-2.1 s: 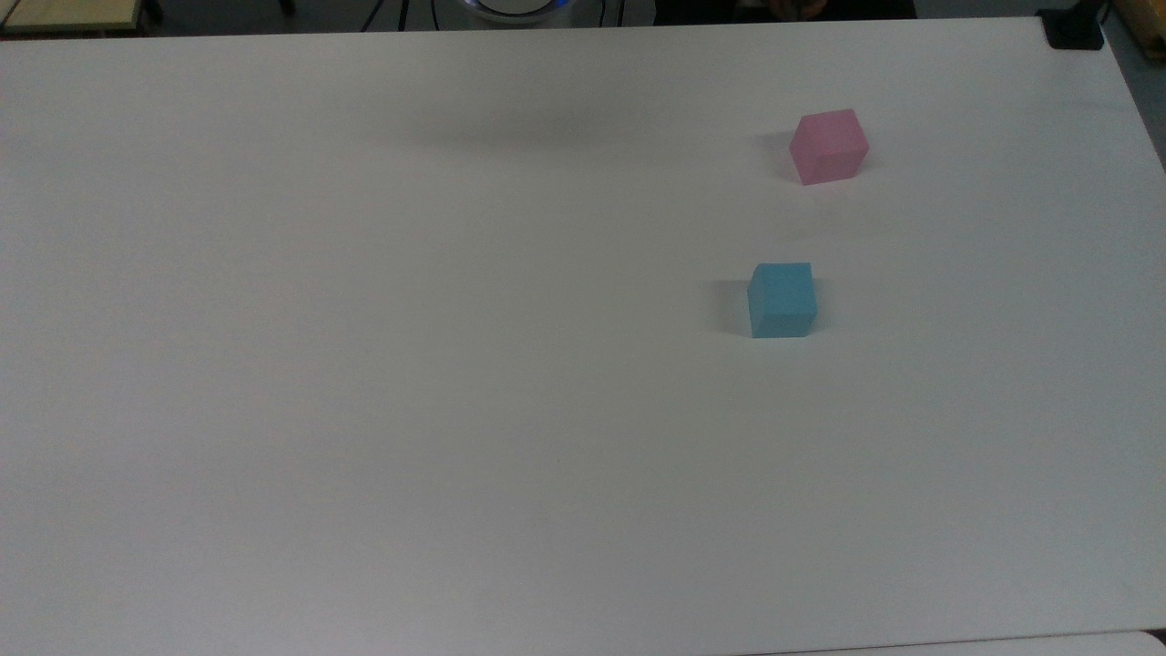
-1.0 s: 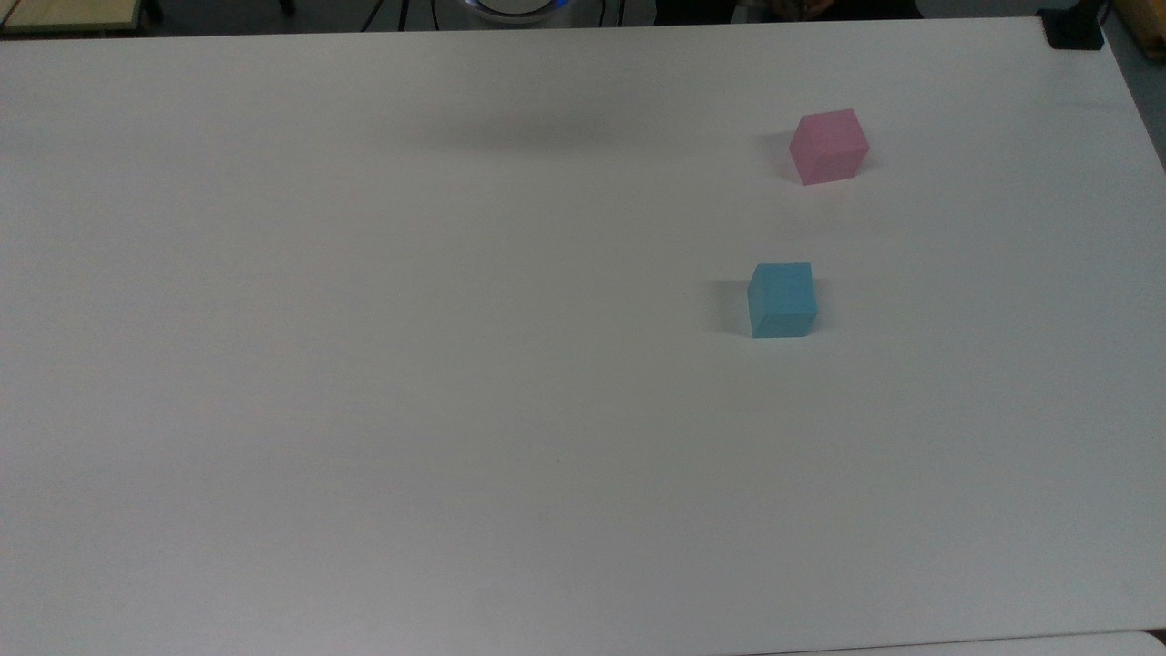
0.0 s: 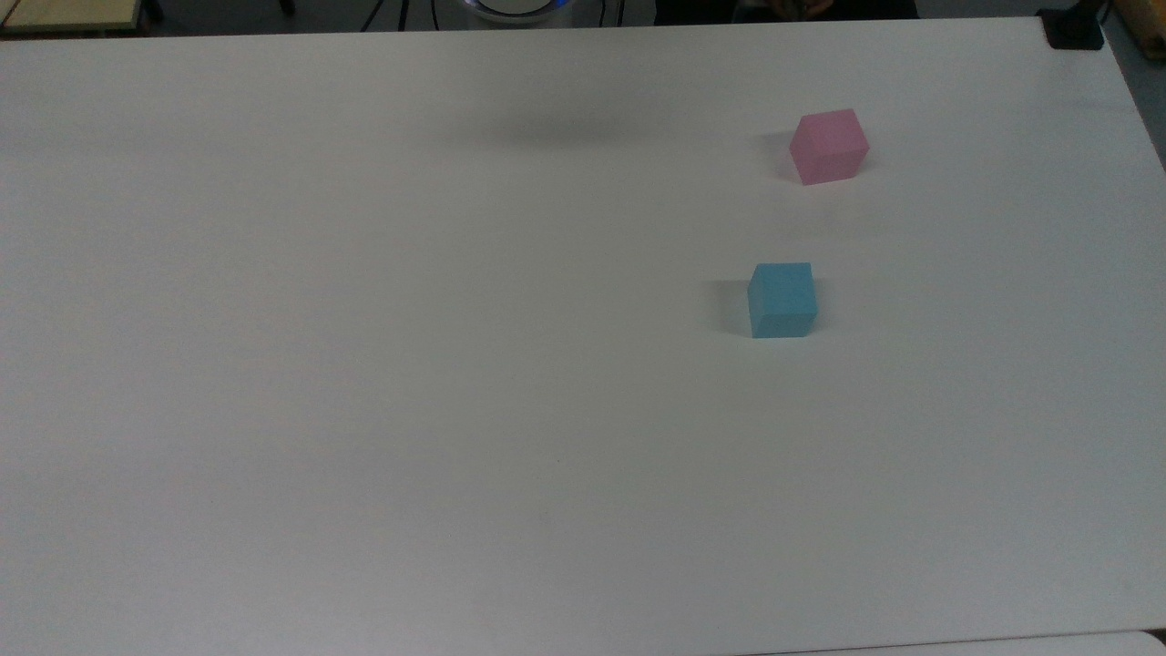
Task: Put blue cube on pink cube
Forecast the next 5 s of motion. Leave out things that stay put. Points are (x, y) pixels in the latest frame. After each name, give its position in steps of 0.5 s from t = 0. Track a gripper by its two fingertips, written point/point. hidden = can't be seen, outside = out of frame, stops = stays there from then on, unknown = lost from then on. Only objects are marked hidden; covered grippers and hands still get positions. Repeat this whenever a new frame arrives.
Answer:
gripper: outside outside (383, 17)/(490, 20) (552, 112)/(649, 117) (647, 193)/(735, 201) (672, 237)/(758, 246) (738, 230)/(818, 240) (743, 267)/(819, 279) (754, 268)/(829, 278) (747, 276)/(818, 286) (754, 287)/(795, 294)

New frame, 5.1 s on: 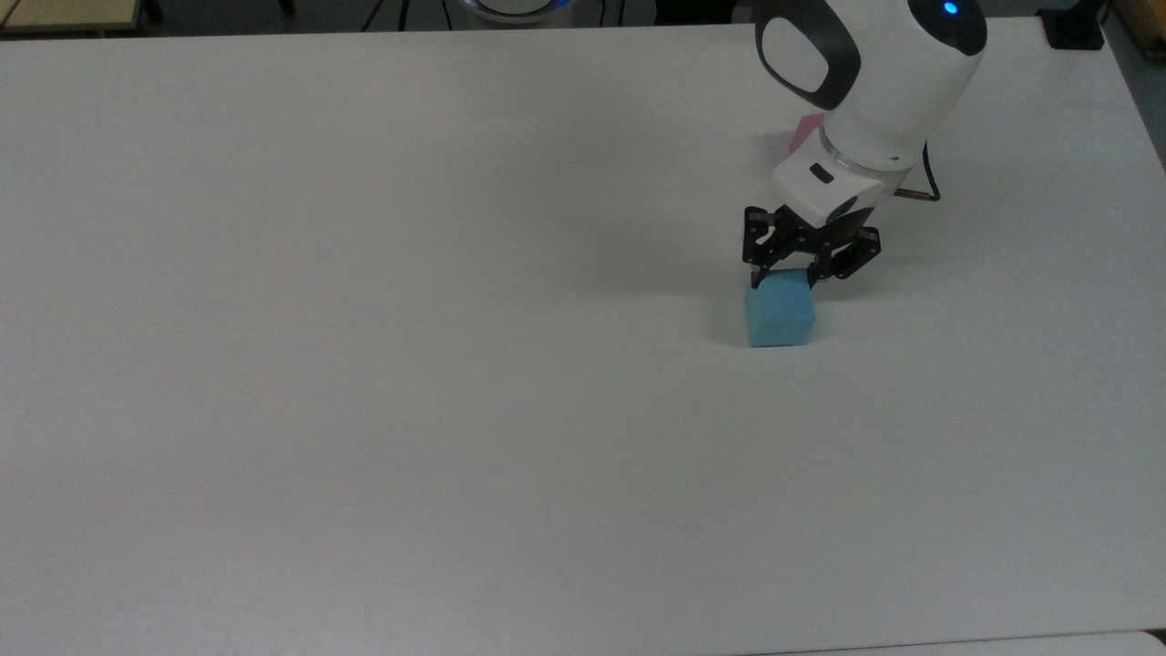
blue cube: (780, 308) (789, 272) (783, 151) (826, 31) (842, 46) (843, 81) (844, 104) stops
gripper: (758, 288)/(799, 294) (770, 262)/(815, 268) (753, 119)/(801, 128) outside/(831, 1) (802, 31)/(843, 30) (805, 69)/(845, 67) (806, 92)/(843, 91) (804, 94)/(848, 94) (775, 82)/(847, 93) (621, 48)/(712, 83) outside/(452, 12)

